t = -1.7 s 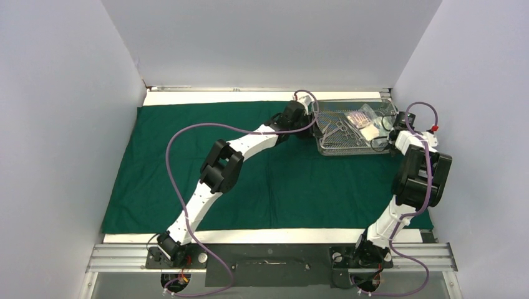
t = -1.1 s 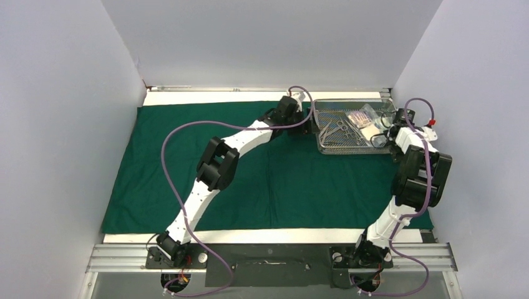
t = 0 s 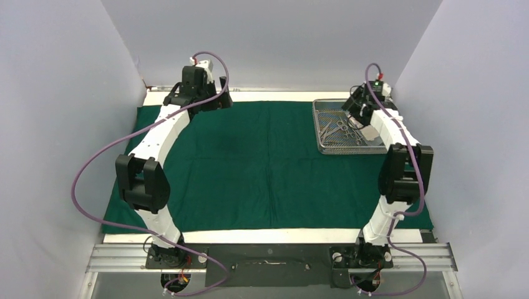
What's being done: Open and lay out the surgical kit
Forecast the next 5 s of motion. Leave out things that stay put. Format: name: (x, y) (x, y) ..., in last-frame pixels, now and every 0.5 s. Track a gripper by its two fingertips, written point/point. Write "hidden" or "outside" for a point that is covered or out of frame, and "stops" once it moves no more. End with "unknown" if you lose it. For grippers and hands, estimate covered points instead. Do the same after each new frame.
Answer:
steel scalpel: (326, 132) (326, 132) (326, 132) (326, 132) (326, 132) (326, 132) (327, 129) (328, 124) (334, 127) (351, 148) (356, 178)
left gripper: (223, 108)/(232, 103) (225, 113)/(234, 108) (226, 118)/(236, 113) (226, 121)/(236, 117) (226, 124)/(236, 120) (225, 124)/(236, 121) (224, 123)/(235, 119) (226, 123)/(237, 119) (226, 124)/(238, 120) (227, 127)/(239, 123) (227, 132)/(240, 128)
right gripper: (344, 110)/(354, 118) (336, 118)/(344, 124) (329, 127)/(335, 131) (325, 131)/(330, 134) (325, 131)/(328, 133) (326, 131)/(328, 133) (329, 125)/(332, 126) (333, 113)/(336, 114) (338, 116)/(340, 117) (351, 136)/(354, 137) (354, 167)/(358, 167)

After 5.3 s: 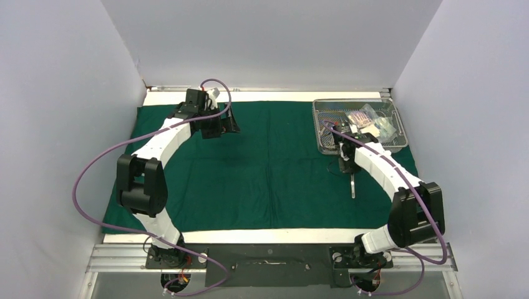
steel scalpel: (325, 130) (325, 130) (325, 130) (325, 130) (325, 130) (325, 130) (325, 130) (325, 128) (328, 119) (333, 133) (336, 156)
right gripper: (350, 173)/(354, 173) (344, 176)/(347, 176) (338, 169)/(344, 170) (330, 148)/(340, 150) (326, 134)/(335, 136) (324, 128)/(331, 130) (323, 130)/(327, 132) (324, 129)/(326, 129) (328, 115)/(331, 116) (332, 126)/(335, 127) (334, 149)/(337, 149)

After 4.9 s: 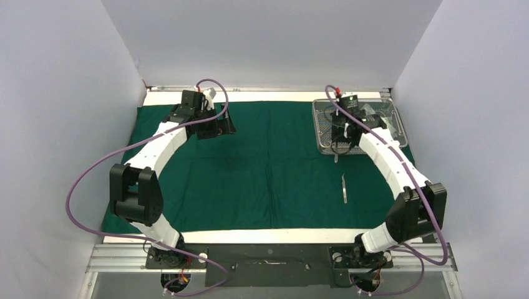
steel scalpel: (336, 149) (334, 176) (334, 183) (335, 190) stops
left gripper: (221, 135)/(236, 131) (222, 135)/(237, 133) (221, 135)/(236, 132) (221, 135)/(236, 132) (220, 136)/(236, 133) (215, 129)/(229, 125) (201, 118)/(214, 115) (199, 117)/(212, 115) (200, 118)/(213, 115) stops
right gripper: (335, 142)/(338, 142) (332, 169)/(336, 169) (331, 176)/(335, 176) (332, 181)/(337, 181) (321, 159)/(330, 159) (324, 122)/(336, 127) (324, 121)/(336, 127) (328, 129)/(335, 132) (331, 130)/(335, 131) (333, 120)/(337, 120) (333, 123)/(336, 123)

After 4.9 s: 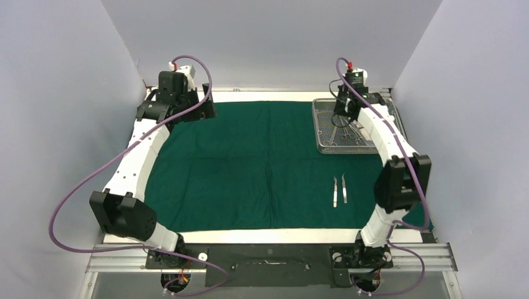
thin metal tweezers: (337, 122) (323, 165) (327, 183) (327, 187) (326, 191) (325, 192) (298, 185) (274, 181) (273, 181) (295, 182) (320, 185)
right gripper: (336, 115)/(339, 116) (320, 159)/(323, 159) (326, 181)/(329, 181) (324, 184)/(328, 184) (322, 187)/(327, 187) (322, 188)/(326, 188) (297, 181)/(300, 182) (272, 175)/(274, 178) (272, 176)/(273, 178) (294, 177)/(296, 178) (318, 181)/(322, 182)

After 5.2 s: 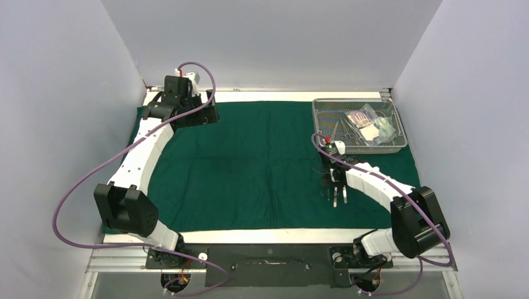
left gripper: (207, 124)/(220, 121) (207, 124)/(220, 120) (207, 123)/(220, 120) (205, 122)/(218, 118) (201, 120)/(214, 116) (197, 119)/(209, 116) (196, 117)/(208, 114) (196, 116)/(209, 113) (197, 116)/(210, 113) (198, 117)/(211, 113) (202, 117)/(215, 114)
right gripper: (325, 185)/(328, 185) (321, 183)/(328, 184) (316, 160)/(326, 162) (333, 141)/(345, 146) (340, 128)/(353, 135) (334, 125)/(346, 131) (329, 127)/(340, 133) (329, 130)/(338, 135) stops

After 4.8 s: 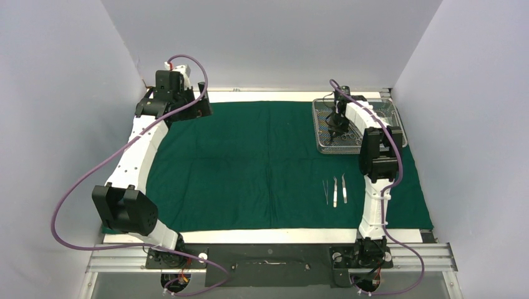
ring-handled surgical scissors: (333, 133) (333, 129) (333, 122) (330, 120) (305, 130) (290, 136) (284, 139) (280, 144) (270, 165) (267, 177) (267, 183)
left gripper: (199, 117)/(212, 114) (207, 118)/(221, 114) (241, 125)/(257, 122) (279, 131)/(297, 127) (278, 142)/(295, 137) (277, 147)/(290, 142) (278, 147)/(285, 145) (277, 152)/(280, 150) (268, 175)/(272, 173) (265, 187)/(269, 185) (265, 193)/(269, 191)
right gripper: (331, 133)/(335, 134) (332, 128)/(335, 129) (332, 121)/(335, 122) (329, 118)/(332, 119) (303, 128)/(306, 129) (289, 133)/(291, 134) (283, 135)/(287, 137) (279, 134)/(290, 141) (294, 138)/(307, 146) (300, 141)/(314, 149) (303, 142)/(317, 150)

